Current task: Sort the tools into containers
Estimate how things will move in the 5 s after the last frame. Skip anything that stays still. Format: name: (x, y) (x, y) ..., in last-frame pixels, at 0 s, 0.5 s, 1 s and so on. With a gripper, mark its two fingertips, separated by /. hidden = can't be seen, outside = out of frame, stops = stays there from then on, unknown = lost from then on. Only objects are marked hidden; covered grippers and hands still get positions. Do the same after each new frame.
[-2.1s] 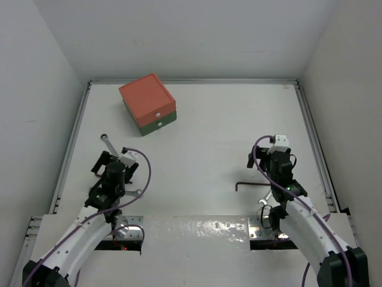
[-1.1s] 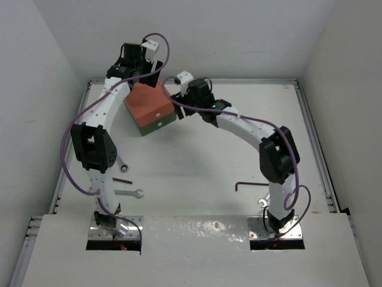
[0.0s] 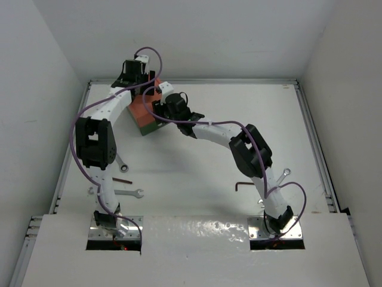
red drawer: (150, 103) (150, 103) (150, 103) (148, 102) (148, 102) (148, 102) (148, 102) (148, 102) (148, 102) (152, 108) (161, 122)
robot's right gripper: (154, 114)/(162, 110) (155, 117)/(162, 114) (156, 116)/(159, 114) (156, 118)/(160, 116) (152, 116)/(158, 113) (152, 113)/(157, 110) (153, 113)/(158, 111) (153, 114)/(158, 112) (155, 114)/(158, 112) (160, 120)/(163, 118) (171, 136)/(173, 134)

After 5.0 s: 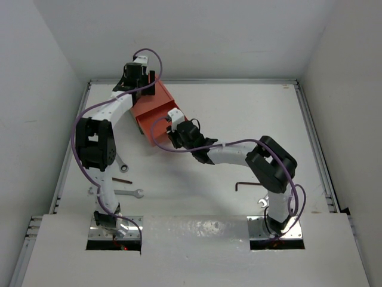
brown hex key: (111, 176) (111, 176) (111, 176) (111, 176) (111, 176) (111, 176) (111, 176) (111, 177) (111, 175) (113, 162) (131, 124)
robot's left gripper: (137, 88)/(152, 89) (134, 88)/(152, 90) (97, 80)/(120, 77) (78, 166)/(98, 163) (105, 163)/(113, 176) (116, 172)/(115, 186) (116, 173)/(115, 181) (115, 177)/(115, 179) (116, 180)/(116, 182) (117, 165)/(117, 166) (134, 124)/(134, 126)
robot's right gripper: (170, 135)/(173, 133) (168, 142)/(179, 131) (178, 148)/(190, 136) (184, 155)/(196, 143) (181, 155)/(192, 142) (191, 158)/(203, 146) (195, 162)/(207, 150) (196, 162)/(208, 150) (196, 162)/(207, 149) (192, 158)/(205, 146) (194, 150)/(209, 140)

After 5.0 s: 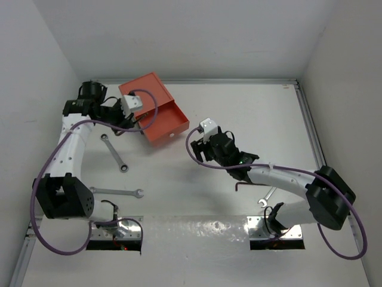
red drawer: (162, 122) (162, 122) (162, 122) (162, 122) (162, 123) (162, 122) (160, 120) (156, 114) stops
brown hex key: (130, 124) (156, 110) (163, 111) (159, 120) (158, 125) (158, 125) (157, 124) (155, 121) stops
robot's left gripper: (134, 124)/(134, 126) (165, 102)/(166, 104) (167, 108)/(168, 110) (163, 122)/(163, 123) (162, 114)/(163, 121) (162, 88)/(166, 93) (138, 90)/(142, 92) (141, 89)/(144, 91) (142, 89)/(146, 91) (144, 90)/(149, 92) (144, 93)/(149, 95)
robot's right gripper: (194, 150)/(209, 140) (183, 140)/(197, 135) (180, 139)/(194, 134) (177, 138)/(190, 132) (174, 137)/(186, 132) (170, 136)/(182, 131) (170, 140)/(181, 136) (157, 128)/(167, 124) (168, 135)/(181, 129) (241, 157)/(258, 164) (253, 175)/(263, 186)

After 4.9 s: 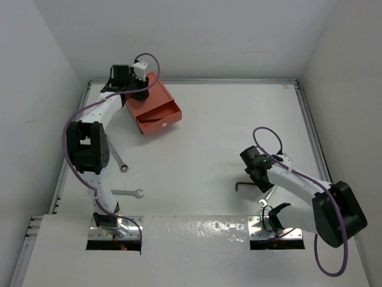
brown hex key: (252, 185) (254, 182) (240, 166) (221, 158) (218, 160) (220, 151) (174, 94) (158, 109) (158, 116) (157, 121) (156, 121)
robot's right gripper: (253, 174)/(263, 186) (256, 181)/(256, 181) (242, 164)/(242, 164) (218, 156)/(221, 156) (216, 159)/(216, 159) (220, 154)/(220, 153) (172, 90)/(172, 90) (154, 107)/(155, 107) (157, 113)/(157, 112) (156, 114)/(158, 107) (161, 103)/(162, 102)

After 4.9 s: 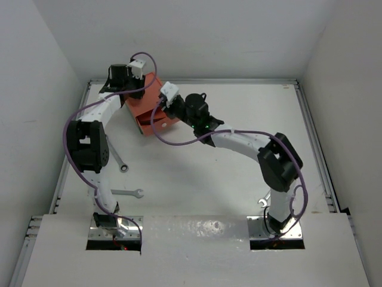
red drawer: (155, 112) (155, 112) (149, 101) stops
green drawer: (150, 112) (150, 112) (150, 111) (150, 110) (150, 110) (150, 110) (150, 110) (155, 117) (164, 130) stops
robot's left gripper: (138, 90)/(143, 92) (139, 89)/(144, 90) (140, 88)/(145, 90) (140, 87)/(146, 89) (141, 87)/(146, 89) (141, 87)/(146, 89) (141, 87)/(146, 89) (141, 87)/(146, 89) (140, 87)/(146, 88) (140, 86)/(148, 89) (110, 85)/(119, 90)
robot's right gripper: (157, 102)/(160, 99) (164, 129)/(164, 129) (155, 114)/(156, 114) (159, 126)/(164, 123) (154, 118)/(161, 115) (156, 119)/(162, 117) (157, 120)/(160, 119) (162, 126)/(165, 124) (172, 143)/(174, 141) (169, 152)/(180, 141) (176, 163)/(187, 146)

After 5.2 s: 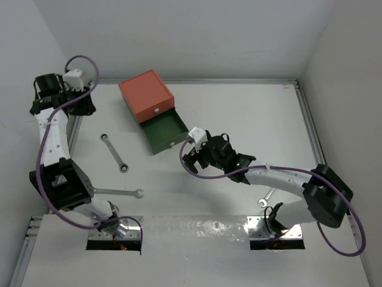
silver double ring wrench: (114, 153) (114, 153) (110, 153) (108, 153) (110, 152) (103, 110) (149, 108) (162, 120) (164, 129) (164, 133) (164, 133)
robot's left gripper: (89, 108)/(97, 109) (106, 155)/(118, 149) (105, 157)/(116, 151) (107, 154)/(110, 152) (110, 152)/(113, 151) (101, 111)/(105, 110) (159, 106)/(162, 107) (162, 121)/(165, 122) (163, 129)/(166, 130) (165, 115)/(171, 117) (164, 81)/(173, 84)
robot's right gripper: (184, 163)/(198, 146) (196, 160)/(213, 147) (199, 159)/(217, 147) (202, 156)/(221, 144) (202, 155)/(220, 143) (201, 154)/(220, 142) (203, 154)/(221, 142) (205, 155)/(223, 144) (205, 156)/(224, 144) (201, 151)/(220, 139) (265, 157)/(285, 168)

